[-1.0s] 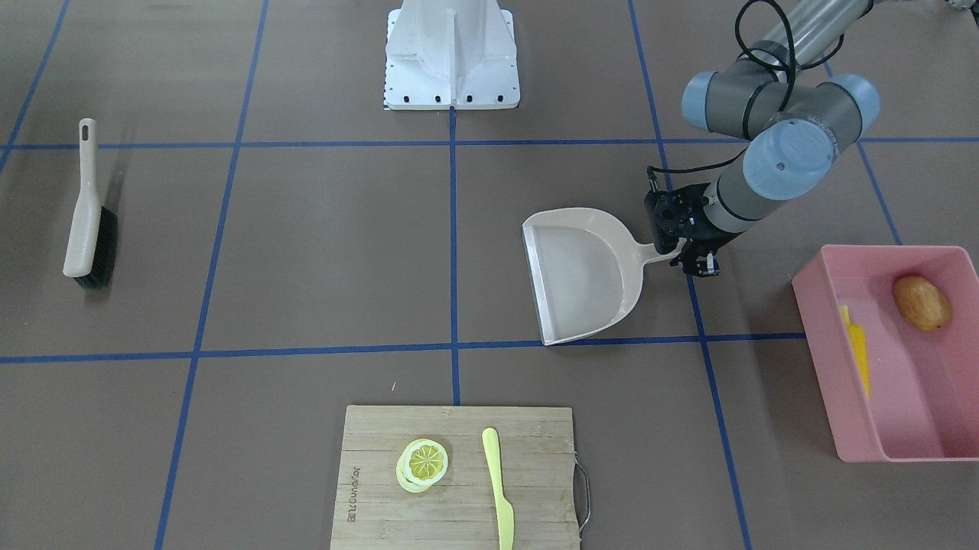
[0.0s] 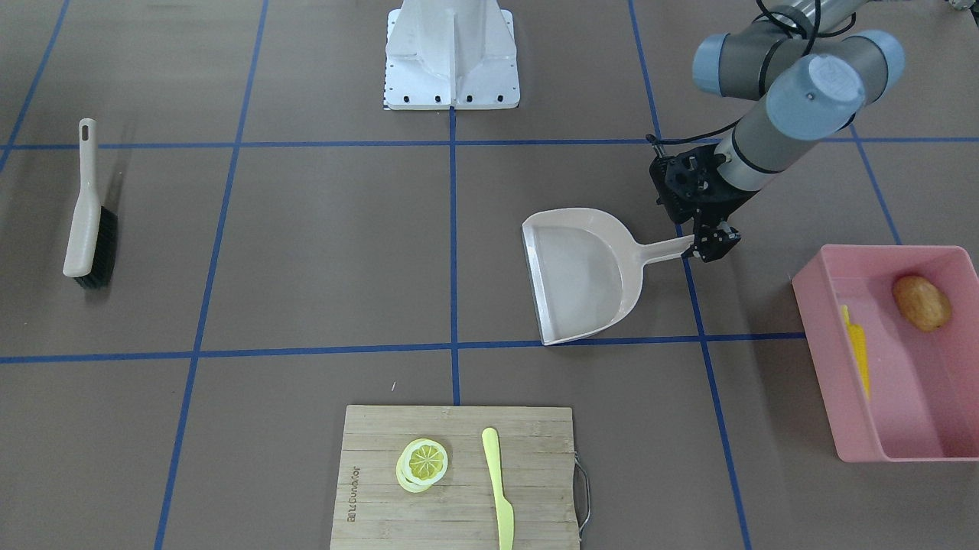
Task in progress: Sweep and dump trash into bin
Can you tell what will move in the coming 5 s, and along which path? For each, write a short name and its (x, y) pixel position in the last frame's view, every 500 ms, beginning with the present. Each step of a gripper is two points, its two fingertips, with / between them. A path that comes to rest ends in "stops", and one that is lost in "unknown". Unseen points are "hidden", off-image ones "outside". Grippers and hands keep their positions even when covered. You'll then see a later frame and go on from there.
robot's left gripper: (684, 256)/(661, 207) (811, 248)/(755, 212) (970, 205)/(908, 196) outside outside outside outside outside stops

